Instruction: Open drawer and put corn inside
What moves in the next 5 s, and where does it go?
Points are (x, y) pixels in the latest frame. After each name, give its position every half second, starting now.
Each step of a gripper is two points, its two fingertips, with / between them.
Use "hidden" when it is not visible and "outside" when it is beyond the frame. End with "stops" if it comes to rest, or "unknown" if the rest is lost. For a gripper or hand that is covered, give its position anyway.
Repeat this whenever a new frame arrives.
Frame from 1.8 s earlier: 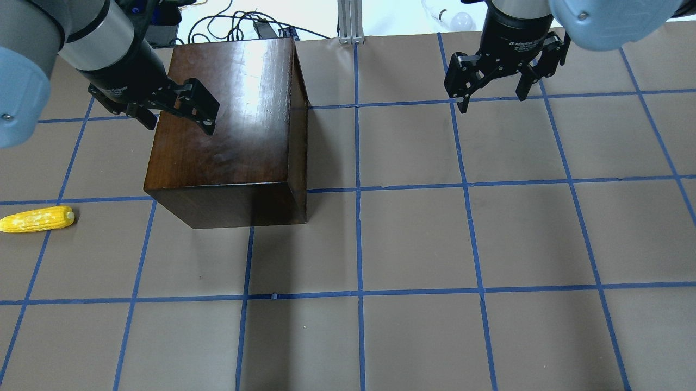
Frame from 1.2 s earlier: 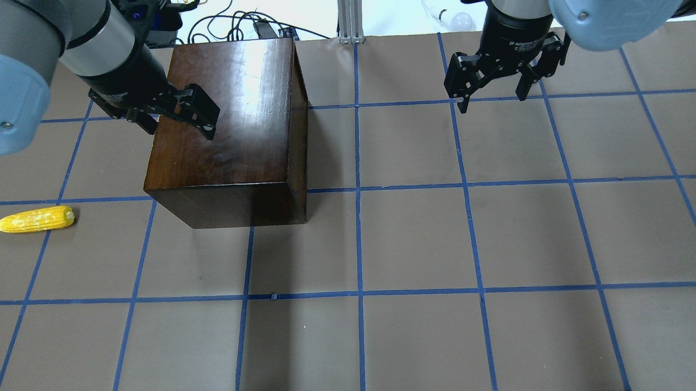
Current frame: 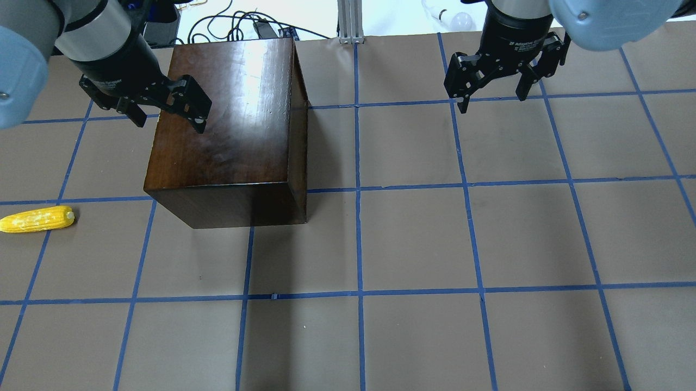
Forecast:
robot's left gripper: (147, 123)/(201, 128) (128, 115)/(179, 117) (90, 116)/(133, 114) (85, 130)/(120, 125) (112, 138)/(141, 129) (123, 143)/(150, 133) (132, 146)/(158, 135) (138, 147)/(164, 137) (143, 148)/(169, 138) (146, 145)/(173, 136) (144, 142)/(170, 134)

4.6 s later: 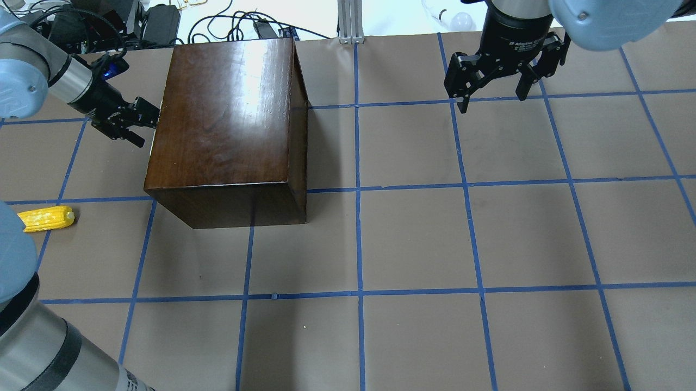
wooden drawer with white handle: (222, 131) (221, 131) (218, 131) (212, 131) (205, 132) (192, 133) (181, 133) (173, 134) (169, 134) stops
robot's left gripper: (146, 144)/(172, 135) (143, 142)/(170, 134) (137, 142)/(165, 135) (132, 141)/(160, 134) (123, 141)/(151, 134) (112, 140)/(140, 132) (99, 141)/(127, 133) (90, 143)/(119, 135) (88, 143)/(117, 135) (88, 143)/(116, 134) (85, 139)/(114, 130)

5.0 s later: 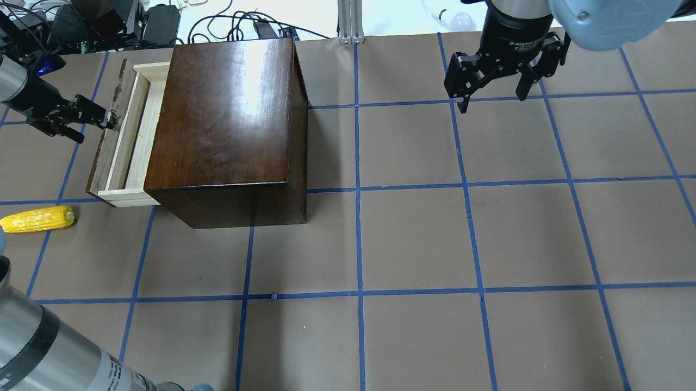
robot's left gripper: (84, 138)/(113, 130) (59, 130)/(93, 123) (26, 144)/(61, 146) (7, 165)/(38, 172) (7, 182)/(30, 196) (11, 186)/(22, 210) (20, 190)/(18, 222) (23, 207)/(13, 241) (35, 205)/(23, 239) (44, 200)/(33, 235) (47, 205)/(40, 229)

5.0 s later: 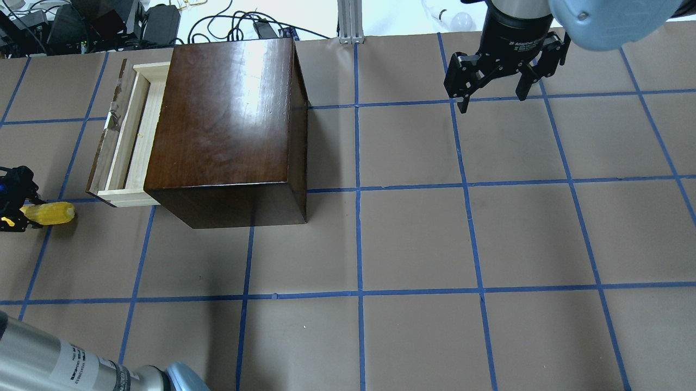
yellow corn cob: (38, 215) (31, 207) (25, 199) (16, 174) (23, 137) (74, 107) (105, 105) (124, 115) (127, 121) (135, 130) (139, 136)
robot's left gripper: (47, 206)/(40, 228) (43, 210)/(40, 222) (28, 203)/(29, 212) (14, 178)/(18, 186) (20, 139)/(28, 143) (77, 104)/(88, 105) (109, 104)/(120, 103) (123, 113)/(134, 112) (126, 119)/(136, 118) (113, 118)/(137, 117) (97, 115)/(132, 112)

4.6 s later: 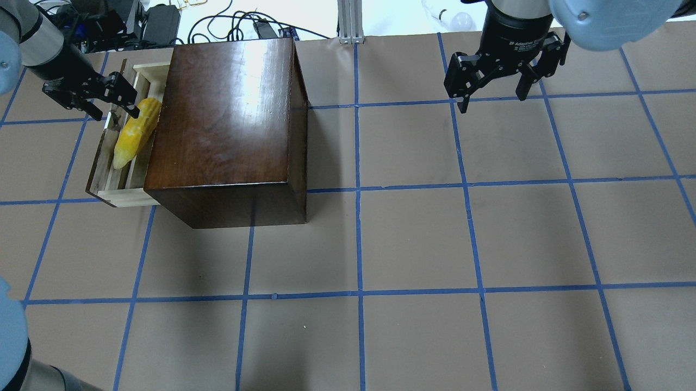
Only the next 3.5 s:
robot's left gripper: (106, 118)/(137, 116) (95, 113)/(131, 110) (93, 100)/(135, 98) (137, 100)/(187, 99) (162, 110)/(216, 110) (161, 108)/(215, 109) (146, 107)/(201, 107) (138, 111)/(195, 107)

